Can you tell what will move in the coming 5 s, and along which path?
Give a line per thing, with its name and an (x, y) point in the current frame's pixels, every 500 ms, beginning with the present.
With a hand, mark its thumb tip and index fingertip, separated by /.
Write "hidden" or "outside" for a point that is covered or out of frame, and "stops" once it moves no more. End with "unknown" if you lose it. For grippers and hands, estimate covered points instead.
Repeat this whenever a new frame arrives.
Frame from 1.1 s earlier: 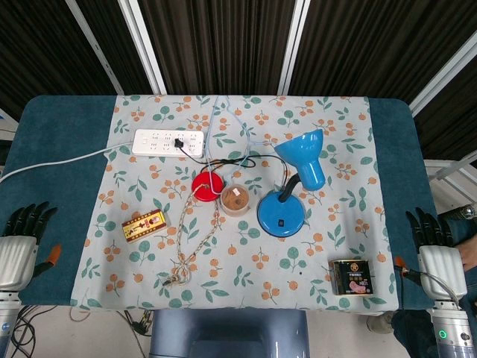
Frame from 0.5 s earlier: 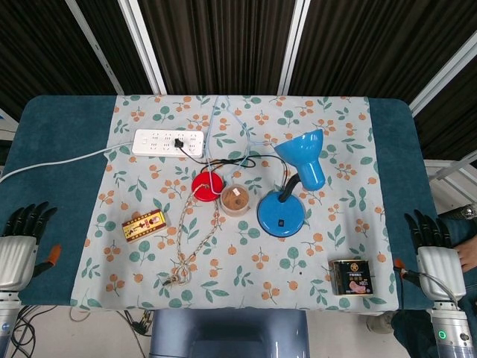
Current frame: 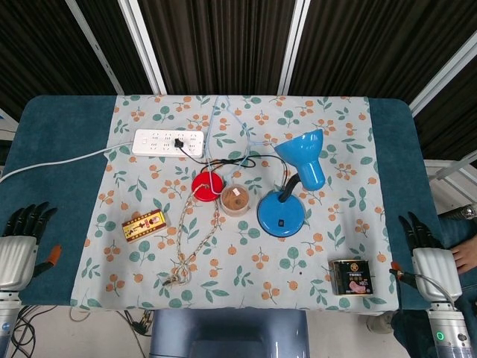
right robot hand: (393, 262)/(399, 216) (364, 254)/(357, 218) (324, 247)/(307, 220) (300, 246)/(283, 222) (296, 247)/(279, 222) (296, 247)/(279, 222) (295, 247)/(279, 222) (294, 246)/(278, 221) (295, 243)/(279, 222) (306, 237)/(293, 208) (347, 248)/(341, 202)

